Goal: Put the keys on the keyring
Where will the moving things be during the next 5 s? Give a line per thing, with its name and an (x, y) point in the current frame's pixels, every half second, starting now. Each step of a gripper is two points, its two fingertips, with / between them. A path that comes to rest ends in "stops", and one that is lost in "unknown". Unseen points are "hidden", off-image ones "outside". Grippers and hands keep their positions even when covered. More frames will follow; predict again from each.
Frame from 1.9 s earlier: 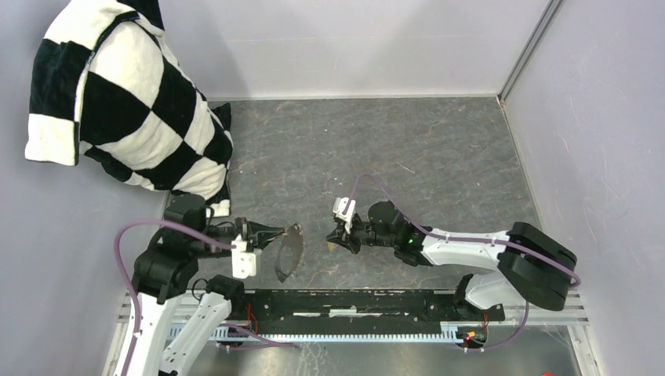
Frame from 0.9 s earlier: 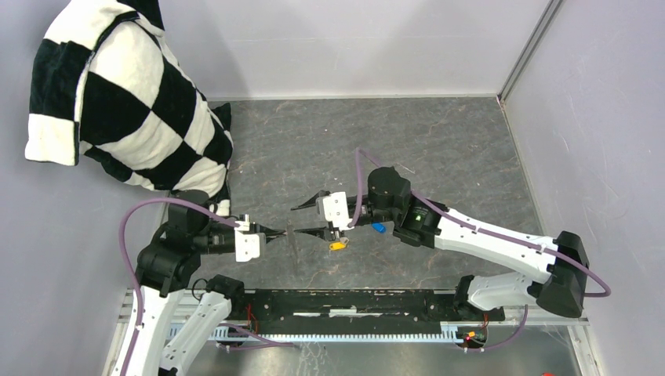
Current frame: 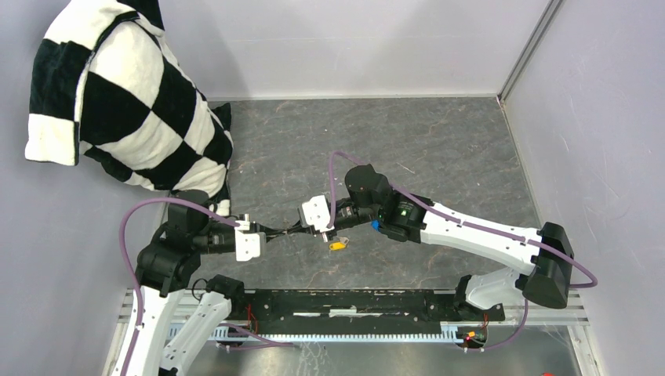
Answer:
robot's left gripper: (286, 231)/(286, 231) (282, 221)/(284, 230) (284, 229)/(285, 236) (286, 223)/(287, 234) (283, 220)/(285, 229) (284, 226)/(285, 229) (286, 225)/(286, 225) (293, 223)/(293, 223) stops
robot's right gripper: (287, 231)/(287, 231) (296, 233)/(296, 233) (296, 230)/(296, 230) (289, 220)/(289, 220) (292, 230)/(292, 230) (285, 227)/(285, 227) (295, 235)/(294, 222) (305, 222)/(305, 208) (302, 227)/(301, 213) (297, 226)/(296, 217) (293, 219)/(293, 219)

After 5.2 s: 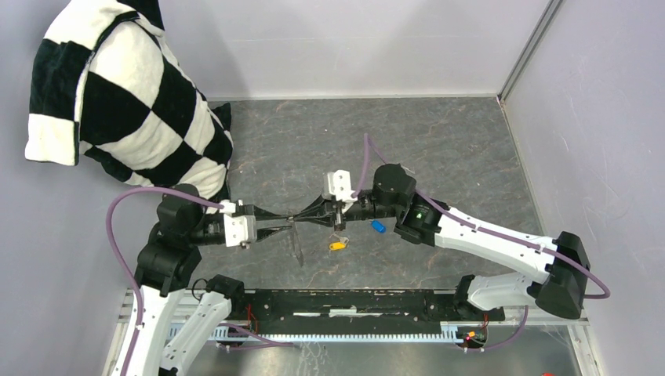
large metal keyring plate: (295, 242) (314, 246) (305, 249) (299, 252) (293, 254) (297, 252) (301, 250) (302, 248) (299, 248) (294, 250) (294, 251)
robot's left gripper: (291, 217)/(292, 224) (291, 220)/(291, 226) (291, 222)/(291, 230) (293, 228)/(293, 228) stops
robot's right gripper: (293, 217)/(293, 217) (300, 225)/(300, 225) (296, 226)/(296, 226) (293, 227)/(293, 227) (304, 226)/(304, 213) (300, 239)/(298, 223) (292, 235)/(291, 229) (290, 232)/(290, 232) (291, 228)/(291, 228) (289, 227)/(289, 227) (313, 225)/(317, 201)

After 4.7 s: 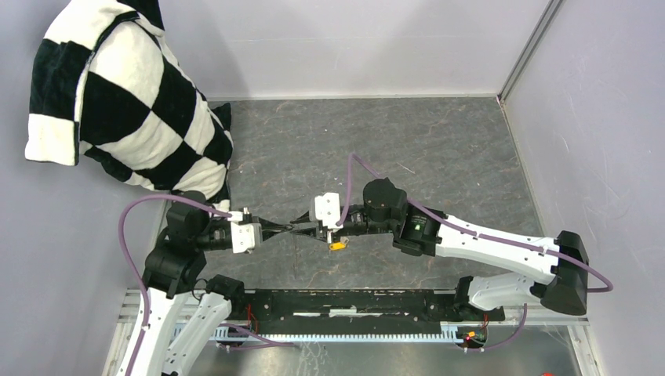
robot's right gripper: (291, 232)/(290, 223) (336, 226)/(344, 205) (342, 241)/(353, 232) (345, 243)/(353, 239) (343, 242)/(349, 239) (345, 244)/(351, 241) (344, 243)/(346, 243) (342, 236)/(342, 236) (339, 244)/(339, 244) (342, 246)/(348, 229) (344, 241)/(358, 222)

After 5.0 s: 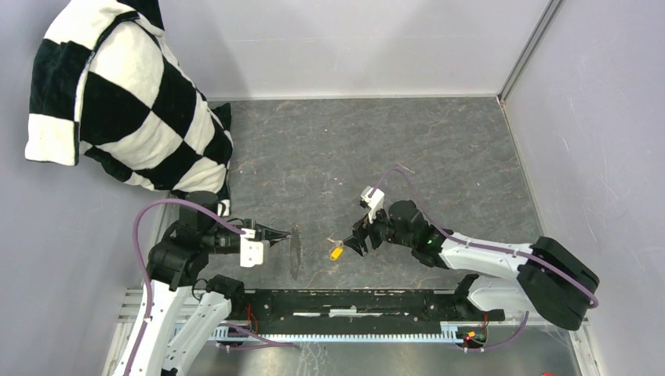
key with yellow tag: (336, 250) (336, 250) (336, 251) (336, 251) (337, 252) (335, 248) (333, 239) (329, 233) (321, 239) (309, 241) (306, 239)
robot's right gripper: (344, 241)/(357, 224) (343, 256)/(350, 244) (340, 248)/(344, 242) (342, 247)/(344, 244) (342, 252)/(345, 245) (344, 249)/(344, 249) (341, 242)/(341, 242) (326, 226)/(326, 226) (320, 233)/(320, 233) (310, 239)/(310, 239) (306, 234)/(306, 234)

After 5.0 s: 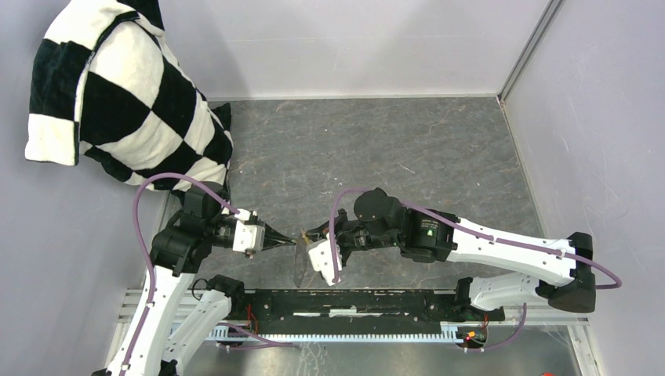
large metal keyring plate: (301, 260) (300, 260) (299, 260) (298, 260) (298, 260) (297, 260) (297, 260) (298, 261) (300, 257) (303, 244) (305, 242)
key with yellow tag: (306, 239) (303, 241) (303, 242) (302, 241) (298, 238) (293, 235) (291, 234) (289, 236) (288, 234) (291, 222) (291, 218)
robot's left gripper: (297, 241)/(297, 241) (297, 241)/(297, 241) (297, 240)/(297, 240) (296, 240)/(296, 240) (296, 240)/(296, 240) (296, 242)/(296, 242) (295, 243)/(295, 243) (295, 242)/(295, 242) (296, 240)/(296, 240) (298, 222)/(298, 222) (298, 216)/(298, 216)
robot's right gripper: (306, 234)/(306, 234) (306, 239)/(306, 239) (305, 241)/(305, 241) (303, 241)/(303, 241) (300, 240)/(300, 240) (296, 238)/(296, 238) (293, 233)/(293, 233) (286, 230)/(286, 230) (283, 221)/(282, 218) (312, 193)/(312, 176) (300, 219)/(297, 207)

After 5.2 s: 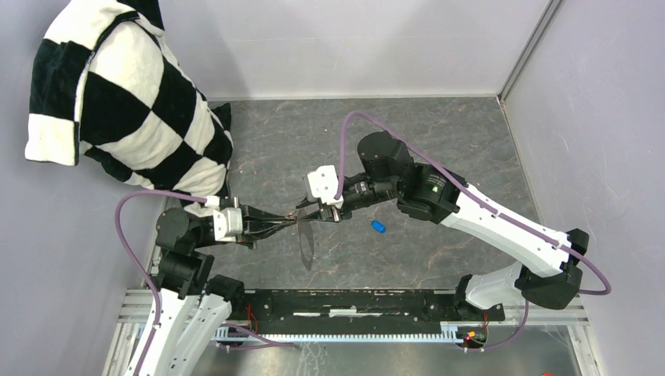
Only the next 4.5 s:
robot's left gripper: (298, 217)/(298, 217) (299, 219)/(299, 219) (298, 219)/(298, 219) (295, 215)/(297, 225) (288, 213)/(291, 227) (296, 215)/(297, 225) (297, 223)/(297, 223) (293, 214)/(297, 236) (292, 200)/(298, 219) (288, 207)/(288, 207)

